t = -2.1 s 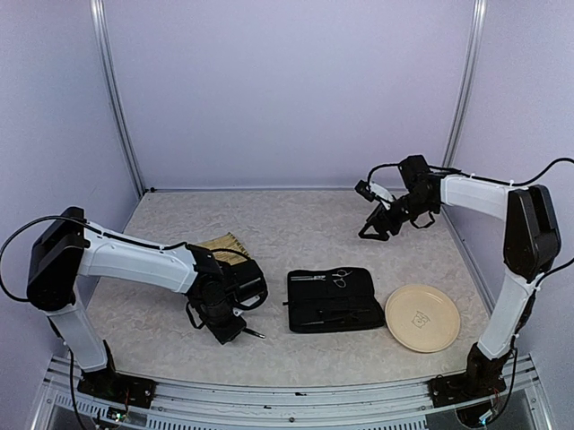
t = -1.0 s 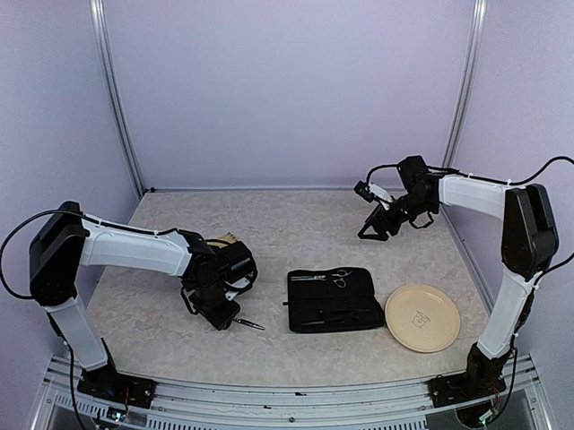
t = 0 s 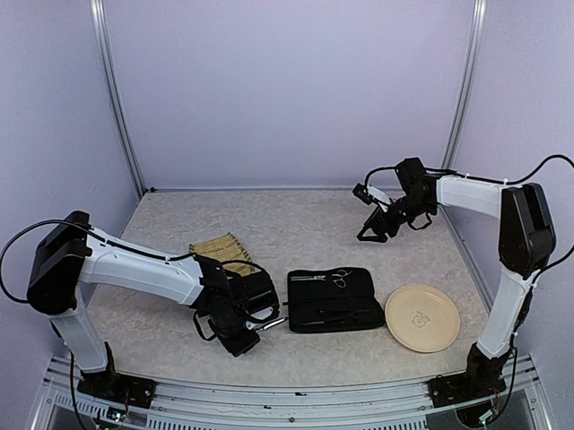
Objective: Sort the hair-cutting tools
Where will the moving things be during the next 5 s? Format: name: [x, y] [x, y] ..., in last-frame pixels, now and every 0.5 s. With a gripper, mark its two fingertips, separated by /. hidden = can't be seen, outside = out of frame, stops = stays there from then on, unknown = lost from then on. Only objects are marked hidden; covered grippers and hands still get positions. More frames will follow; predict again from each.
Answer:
silver hair scissors: [260, 329] [267, 310] [288, 273] [293, 280] [298, 287] [300, 292] [300, 293] [299, 292] [299, 292] [304, 292] [316, 292]
robot's left gripper: [242, 348]/[243, 349] [245, 332]/[245, 332] [266, 291]/[266, 291] [270, 298]/[270, 298] [279, 304]/[279, 305] [283, 303]/[284, 308] [264, 292]/[269, 309] [263, 282]/[268, 287] [266, 294]/[266, 295] [289, 294]/[290, 295] [303, 290]/[304, 291]
robot's right gripper: [358, 238]/[366, 226] [358, 238]/[365, 226] [361, 240]/[368, 227] [368, 247]/[375, 234] [368, 251]/[376, 238] [371, 263]/[378, 250] [374, 273]/[380, 262] [373, 281]/[379, 270] [370, 286]/[374, 275] stops

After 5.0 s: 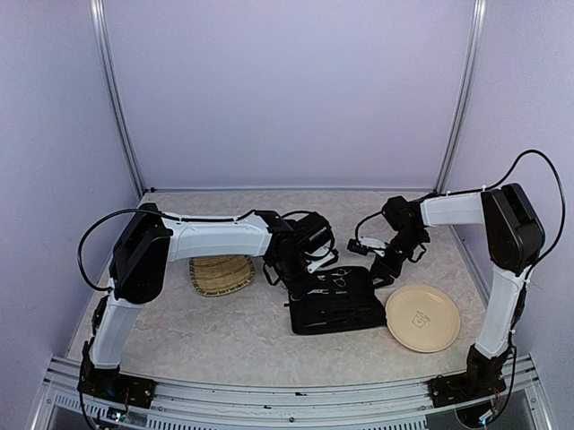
silver hair scissors: [316, 292] [314, 292] [315, 292] [316, 291] [316, 291] [318, 291] [322, 290] [335, 291] stops
robot's left gripper: [303, 290]/[304, 291] [285, 282]/[293, 293] [287, 284]/[295, 296] [313, 286]/[320, 298] [298, 286]/[304, 294] [293, 291]/[298, 297] [299, 293]/[301, 296] [315, 293]/[316, 296] [319, 292]/[321, 293] [327, 290]/[327, 290] [311, 271]/[321, 278]

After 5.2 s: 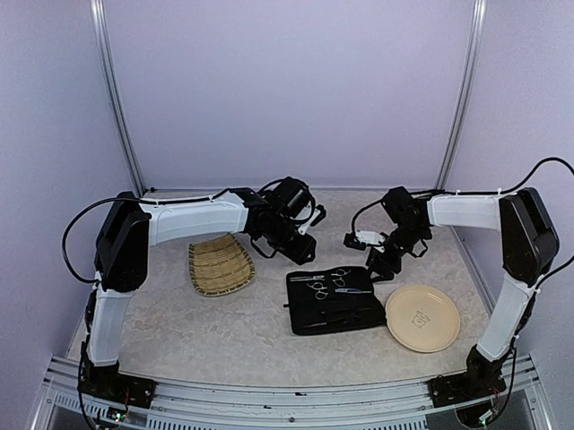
silver hair scissors: [336, 290] [335, 289] [334, 288] [333, 286] [332, 284] [331, 282] [329, 270] [330, 269] [330, 266] hidden hidden
black zippered tool case: [335, 301] [334, 299] [333, 298] [332, 296] [330, 294] [328, 292] [327, 279] [330, 277] [329, 275] [328, 277] [328, 282]
robot's left gripper: [301, 253]/[313, 259] [306, 253]/[316, 257] [304, 260]/[314, 263] [298, 268]/[307, 271] [297, 266]/[303, 270] [301, 262]/[301, 262] [303, 236]/[303, 236] [308, 243]/[308, 244] [311, 238]/[311, 238] [310, 237]/[311, 237] [306, 243]/[314, 252]
robot's right gripper: [366, 282]/[368, 265] [363, 297]/[364, 276] [363, 293]/[365, 275] [360, 288]/[363, 271] [359, 288]/[363, 271] [358, 273]/[363, 254] [369, 224]/[382, 200] [361, 242]/[364, 224] [350, 242]/[351, 225] [344, 249]/[343, 236] [343, 263]/[340, 252]

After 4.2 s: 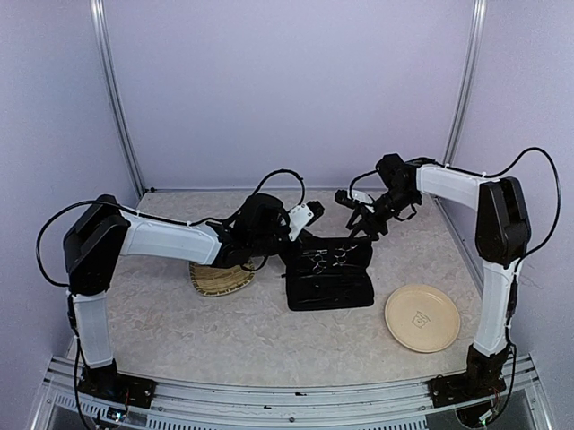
black zippered tool case: [328, 273] [328, 279] [328, 284] [328, 289] [328, 289] [328, 289] [328, 289] [328, 289] [328, 289] [327, 286] [322, 282]
robot's left gripper: [311, 238]/[311, 238] [310, 238]/[310, 238] [306, 247]/[317, 261] [275, 266]/[286, 275] [299, 267]/[307, 273] [322, 291]/[325, 294] [292, 240]/[303, 246] [274, 262]/[282, 268] [279, 276]/[283, 280] [282, 277]/[283, 277] [273, 280]/[273, 280]
robot's right gripper: [348, 242]/[348, 229] [344, 253]/[342, 242] [346, 284]/[342, 272] [343, 309]/[338, 296] [356, 270]/[356, 256] [367, 271]/[369, 258] [352, 245]/[356, 216] [322, 286]/[318, 260] [322, 303]/[318, 280] [320, 301]/[317, 279] [317, 293]/[316, 277]

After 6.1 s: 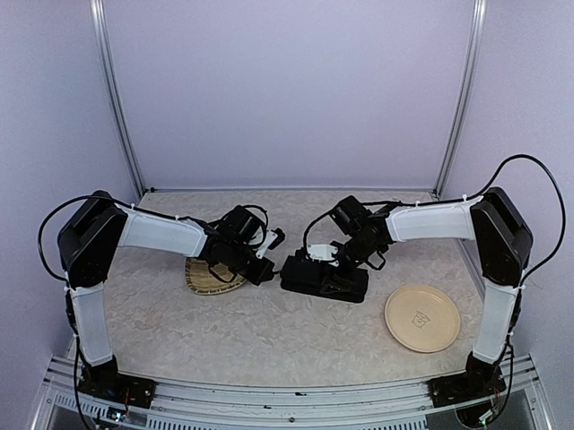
black zippered tool case: [324, 279] [324, 271] [324, 271] [324, 271] [322, 272] [321, 271] [316, 275] [314, 276] [312, 264] [310, 257] [286, 250]
robot's left gripper: [270, 276]/[270, 276] [266, 262]/[274, 267] [275, 263]/[281, 268] [275, 266]/[276, 267] [278, 282]/[279, 282] [274, 274]/[275, 274] [270, 263]/[271, 264] [272, 259]/[273, 259] [269, 257]/[270, 257] [266, 264]/[267, 264] [287, 292]/[288, 293]
robot's right gripper: [323, 292]/[323, 271] [334, 286]/[335, 265] [334, 286]/[335, 265] [334, 286]/[335, 266] [331, 283]/[333, 266] [329, 285]/[330, 268] [330, 296]/[329, 273] [294, 274]/[294, 253] [292, 265]/[292, 264] [293, 265]/[293, 264] [307, 254]/[307, 254]

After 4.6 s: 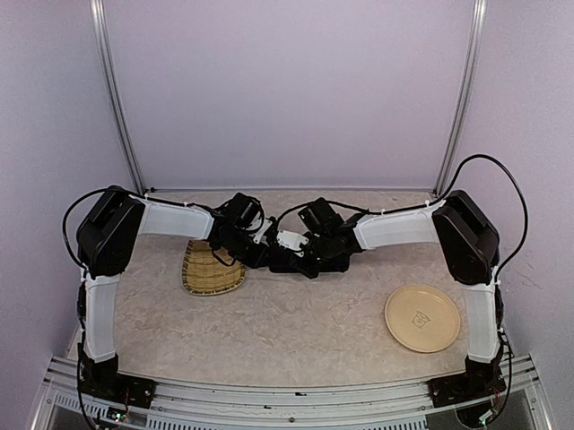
black zippered tool case: [309, 256] [288, 252] [296, 261] [297, 262] [305, 265] [307, 267] [303, 264] [293, 257] stops
robot's left gripper: [266, 265]/[267, 265] [292, 298]/[293, 299] [291, 278]/[300, 283] [270, 246]/[282, 250] [281, 273]/[292, 277] [282, 281]/[292, 285] [283, 271]/[291, 274] [284, 256]/[292, 259] stops
robot's right gripper: [293, 265]/[294, 264] [310, 256]/[311, 255] [332, 254]/[340, 239] [340, 237]/[360, 214] [333, 280]/[339, 269] [327, 293]/[337, 279] [318, 280]/[324, 273] [320, 278]/[330, 266] [319, 285]/[327, 274] [314, 287]/[320, 279] [314, 285]/[315, 284]

